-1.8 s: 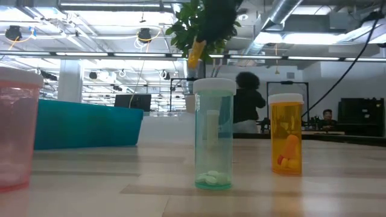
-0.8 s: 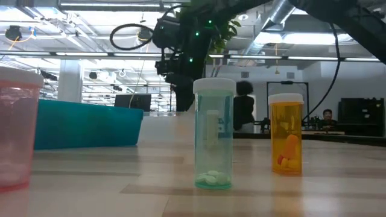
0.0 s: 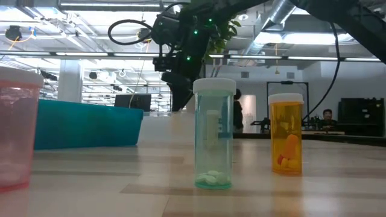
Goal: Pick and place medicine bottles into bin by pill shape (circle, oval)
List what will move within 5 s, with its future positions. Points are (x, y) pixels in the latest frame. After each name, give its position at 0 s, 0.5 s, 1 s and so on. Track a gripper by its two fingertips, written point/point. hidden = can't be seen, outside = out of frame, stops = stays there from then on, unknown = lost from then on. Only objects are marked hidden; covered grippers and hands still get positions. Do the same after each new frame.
amber pill bottle: (176, 119) (171, 118) (175, 120) (178, 124) (177, 128) (179, 134) (179, 138) stops
robot's right gripper: (174, 113)/(177, 111) (169, 111)/(173, 109) (173, 113)/(177, 111) (176, 118)/(179, 116) (174, 124)/(177, 121) (179, 128)/(182, 124) (177, 128)/(182, 123) (170, 114)/(176, 111) (177, 51)/(183, 54) outside outside

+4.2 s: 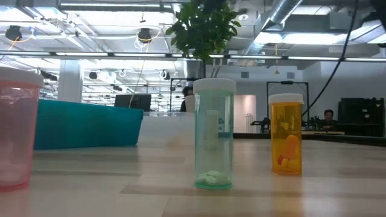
robot's right gripper: (197, 6)/(202, 15) outside outside outside outside outside outside outside outside (238, 42)/(230, 58) (202, 86)/(198, 96)

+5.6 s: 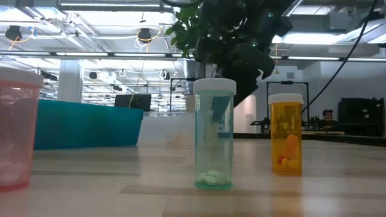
pale clear pill bottle: (212, 130) (212, 130) (194, 103) (177, 76) (159, 99) (165, 118) (165, 119) (169, 127) (171, 130) stops
robot's right gripper: (213, 121)/(208, 123) (213, 122)/(210, 122) (212, 116)/(209, 117) (176, 55)/(178, 57) (158, 93)/(161, 93) (162, 113)/(165, 112) (163, 114)/(166, 113) (167, 123)/(170, 121) (170, 124)/(173, 122) (169, 120)/(175, 116) (188, 53)/(192, 59)

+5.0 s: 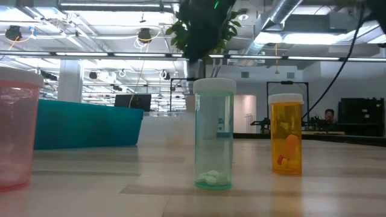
amber bottle with orange pills: (286, 134) (286, 134) (286, 134) (286, 134) (286, 134) (286, 134) (286, 134) (286, 134) (286, 134) (285, 131) (263, 112)
robot's right gripper: (184, 60)/(189, 64) outside/(263, 10) outside/(292, 9) (292, 8)/(265, 38) (292, 74)/(262, 88) (280, 87)/(257, 96) (294, 101)/(267, 108) (287, 103)/(274, 107) (287, 102)/(275, 106) (284, 103)/(273, 107) (259, 87)/(251, 92)

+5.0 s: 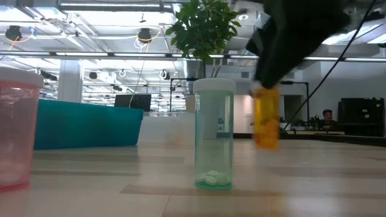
amber bottle with orange pills: (266, 115) (221, 73) (157, 59) (128, 82) (122, 100) (119, 110) (118, 119) (119, 120) (120, 124) (120, 125) hidden
robot's right gripper: (265, 90)/(256, 95) (223, 57)/(221, 62) (153, 44)/(156, 48) (124, 71)/(128, 72) (117, 90)/(121, 90) (115, 95)/(119, 95) (115, 107)/(120, 106) (115, 107)/(120, 106) (118, 109)/(122, 108) stops

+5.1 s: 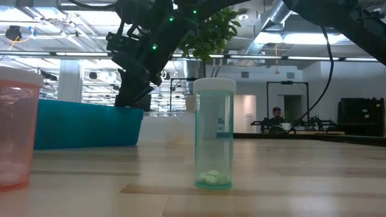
green bottle with white pills: (214, 133) (214, 133) (214, 133) (214, 133) (214, 133) (213, 133) (207, 126) (192, 99) (174, 60) (164, 76) (155, 102)
robot's right gripper: (118, 109)/(122, 108) (117, 109)/(124, 108) (120, 80)/(127, 82) outside outside (219, 82)/(206, 95) (202, 97)/(195, 106) (193, 99)/(191, 104) (167, 41)/(170, 46) (164, 68)/(168, 70) (150, 95)/(154, 94)

